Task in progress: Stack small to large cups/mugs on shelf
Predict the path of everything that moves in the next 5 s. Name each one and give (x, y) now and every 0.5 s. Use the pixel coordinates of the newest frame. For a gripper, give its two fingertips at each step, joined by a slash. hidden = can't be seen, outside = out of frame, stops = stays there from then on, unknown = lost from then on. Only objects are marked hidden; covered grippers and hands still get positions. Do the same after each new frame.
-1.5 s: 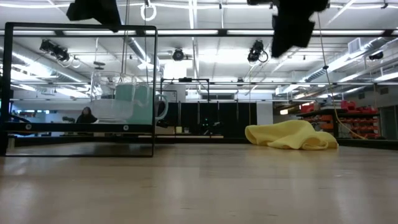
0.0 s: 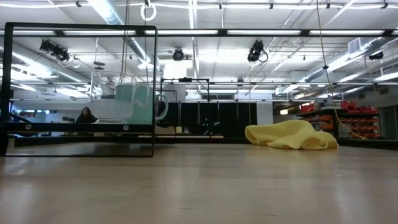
robot's left gripper: outside outside outside outside outside (80, 20)/(74, 12) (80, 36)/(74, 30) stops
robot's right gripper: outside outside outside outside outside outside (380, 23)/(366, 32) (380, 18)/(366, 27) stops

